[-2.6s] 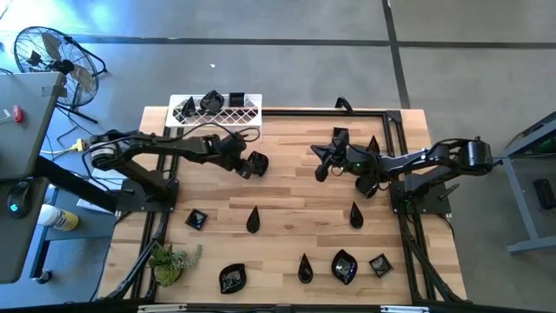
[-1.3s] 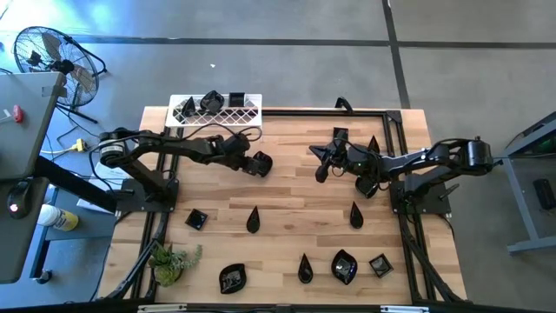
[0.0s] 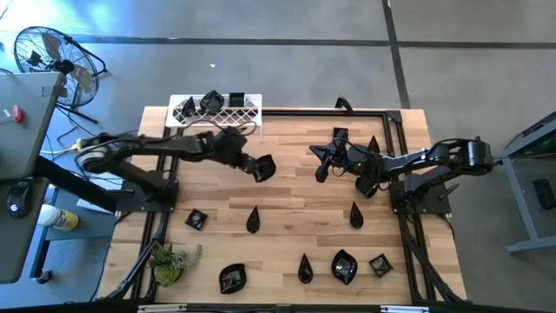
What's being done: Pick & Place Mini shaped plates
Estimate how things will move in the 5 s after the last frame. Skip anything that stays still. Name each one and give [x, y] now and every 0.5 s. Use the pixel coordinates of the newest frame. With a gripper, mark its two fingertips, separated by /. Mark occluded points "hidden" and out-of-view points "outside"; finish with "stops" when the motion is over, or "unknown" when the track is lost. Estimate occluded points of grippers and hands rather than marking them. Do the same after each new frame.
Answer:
black leaf-shaped bowl: [264, 168] [242, 136] [212, 102] stops
black teardrop dish: [253, 221] [253, 221] [253, 221] [253, 221] [253, 221] [253, 221] [253, 221] [253, 221] [253, 221] [252, 221] [247, 198]
robot's left gripper: [254, 163]/[254, 163] [228, 129]/[228, 129] [198, 101]/[198, 101] [198, 98]/[198, 98] [197, 98]/[200, 98] [207, 107]/[208, 107] [239, 169]/[239, 169] [252, 204]/[253, 204] [250, 206]/[254, 211] [253, 211]/[255, 213] [256, 193]/[256, 193]

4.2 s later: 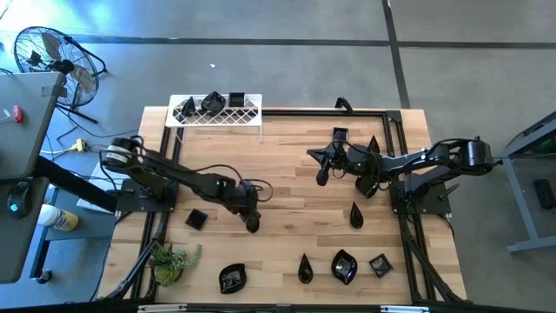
black teardrop dish: [253, 221] [251, 221] [244, 183] [208, 120] [193, 108] [189, 106] stops
robot's left gripper: [249, 210]/[253, 214] [254, 211]/[254, 211] [247, 170]/[247, 171] [208, 107]/[208, 107] [191, 96]/[191, 96] [186, 93]/[186, 93] [188, 95]/[188, 95] [188, 96]/[190, 97] [188, 99]/[190, 99] [200, 106]/[201, 106] [196, 106]/[196, 107]

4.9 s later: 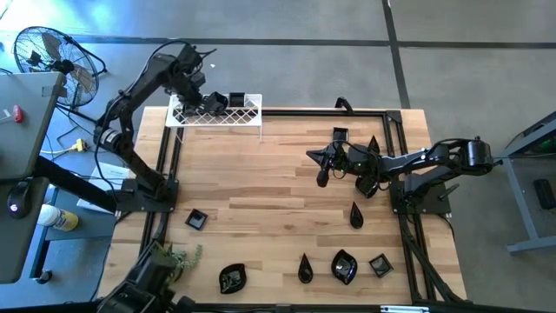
black teardrop dish: [356, 217] [356, 217] [356, 217] [356, 217] [356, 217] [356, 217] [356, 217] [349, 215] [318, 201] [272, 183] [258, 183]
robot's left gripper: [197, 106]/[197, 107] [195, 100]/[195, 100] [231, 114]/[231, 114] [242, 136]/[242, 136] [240, 142]/[240, 142] [241, 145]/[241, 145] stops
robot's right gripper: [306, 153]/[306, 153] [306, 153]/[306, 153] [306, 153]/[306, 153] [309, 153]/[310, 153] [341, 168]/[346, 164] [354, 186]/[362, 181] [354, 213]/[359, 209] [353, 217]/[354, 216] [319, 198]/[320, 198] [271, 181]/[271, 181] [261, 179]/[262, 178]

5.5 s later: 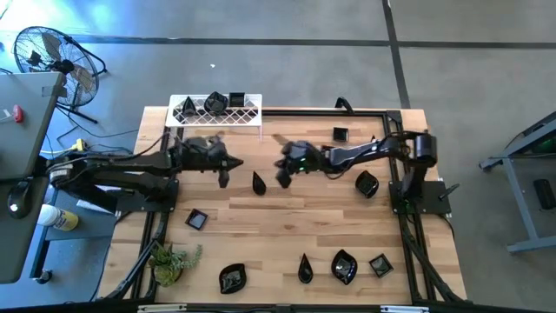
black teardrop dish: [259, 183] [259, 183] [259, 183] [259, 183] [259, 183] [259, 183] [257, 179] [255, 173] [239, 154] [214, 125] [194, 102]
robot's left gripper: [244, 163]/[244, 163] [244, 179]/[246, 180] [250, 186]/[254, 188] [252, 189]/[255, 190] [257, 190]/[258, 190] [256, 191]/[262, 192] [256, 191]/[259, 192] [252, 185]/[252, 185] [235, 148]/[235, 148] [199, 116]/[199, 116] [190, 108]/[190, 108]
robot's right gripper: [275, 163]/[275, 163] [301, 153]/[301, 153] stops

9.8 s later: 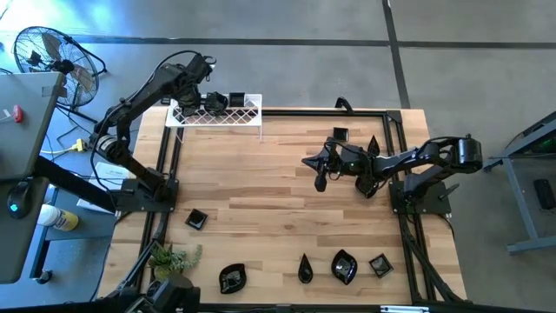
robot's left gripper: [192, 105]/[192, 105] [195, 104]/[195, 104] [189, 104]/[189, 104] [195, 106]/[195, 106] [195, 108]/[195, 108] [215, 96]/[215, 96] [233, 113]/[233, 113] [243, 140]/[243, 140] [254, 147]/[254, 147] [249, 153]/[249, 153] [248, 154]/[248, 154]
robot's right gripper: [302, 160]/[302, 160] [302, 160]/[302, 160] [302, 160]/[302, 160] [302, 160]/[302, 160] [302, 160]/[302, 160] [302, 161]/[302, 161] [304, 156]/[304, 156] [305, 157]/[305, 157] [323, 163]/[323, 162] [348, 172]/[349, 171] [357, 191]/[362, 187]

